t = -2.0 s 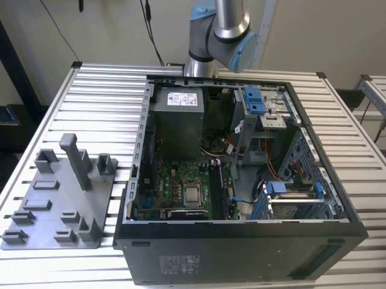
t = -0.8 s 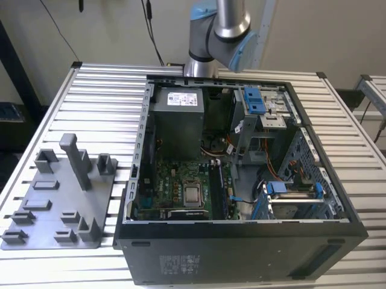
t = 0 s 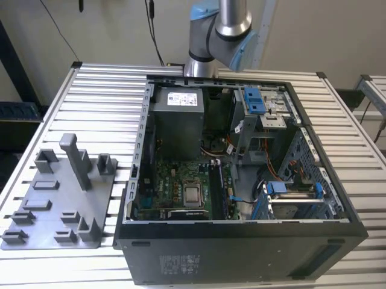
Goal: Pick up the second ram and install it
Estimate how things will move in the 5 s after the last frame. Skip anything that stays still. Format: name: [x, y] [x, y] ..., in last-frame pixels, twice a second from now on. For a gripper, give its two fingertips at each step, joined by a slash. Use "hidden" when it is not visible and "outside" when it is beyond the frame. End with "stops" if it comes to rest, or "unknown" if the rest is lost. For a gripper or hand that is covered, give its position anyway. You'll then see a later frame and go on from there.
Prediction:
RAM stick with white label: [7, 111] [13, 111] [18, 111] [24, 111] [34, 111] [44, 111] [53, 111] [62, 111] [72, 111] [81, 111] [92, 111]
gripper: outside outside outside outside outside [11, 140]/[10, 143] [22, 140]/[20, 142] [32, 139]/[31, 141] [42, 139]/[42, 141] [54, 138]/[53, 140] [66, 137]/[65, 140]

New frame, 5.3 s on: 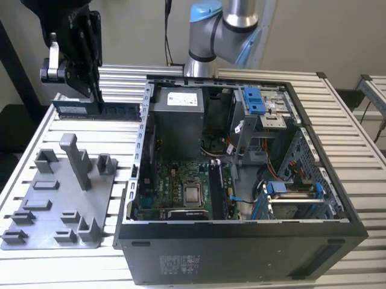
RAM stick with white label: [98, 111] [109, 111] [119, 111] [130, 111] [142, 111] [155, 111] [168, 111] [181, 111] [194, 111] [208, 111] [221, 111]
gripper: [73, 137]/[72, 139] [84, 136]/[83, 139] [97, 136]/[96, 138] [110, 135]/[109, 137] [125, 134]/[125, 136] [140, 133]/[140, 136] [156, 132]/[156, 135] [172, 132]/[172, 134] [188, 131]/[188, 133] [204, 130]/[204, 132] [220, 129]/[220, 131]

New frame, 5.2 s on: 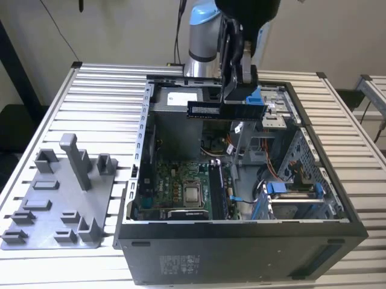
RAM stick with white label: [226, 111] [232, 111] [237, 111] [240, 110] [239, 107] [238, 101] [236, 95] [235, 89] [234, 85] [234, 82] [234, 81]
gripper: [225, 129]/[226, 131] [239, 128]/[240, 130] [244, 128]/[244, 130] [244, 128]/[245, 130] [243, 124]/[244, 126] [241, 117]/[242, 119] [239, 111]/[240, 113] [238, 105]/[239, 107] [237, 100]/[237, 102] [236, 95]/[236, 97] [236, 92]/[237, 93]

